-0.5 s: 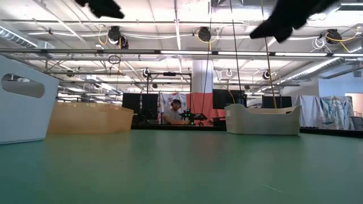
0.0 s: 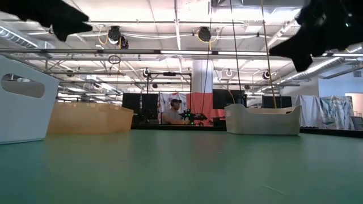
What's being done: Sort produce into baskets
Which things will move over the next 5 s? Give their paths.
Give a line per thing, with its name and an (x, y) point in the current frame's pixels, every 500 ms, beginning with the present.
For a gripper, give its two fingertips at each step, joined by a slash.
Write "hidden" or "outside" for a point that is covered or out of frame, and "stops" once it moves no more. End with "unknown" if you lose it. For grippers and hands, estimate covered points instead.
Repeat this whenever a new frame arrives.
robot's left gripper: (95, 29)/(91, 19) (95, 21)/(89, 8) (98, 48)/(91, 37) (99, 62)/(93, 53) stops
robot's right gripper: (268, 50)/(268, 50) (275, 62)/(275, 62) (275, 62)/(275, 62) (277, 75)/(277, 75) (279, 79)/(279, 79) stops

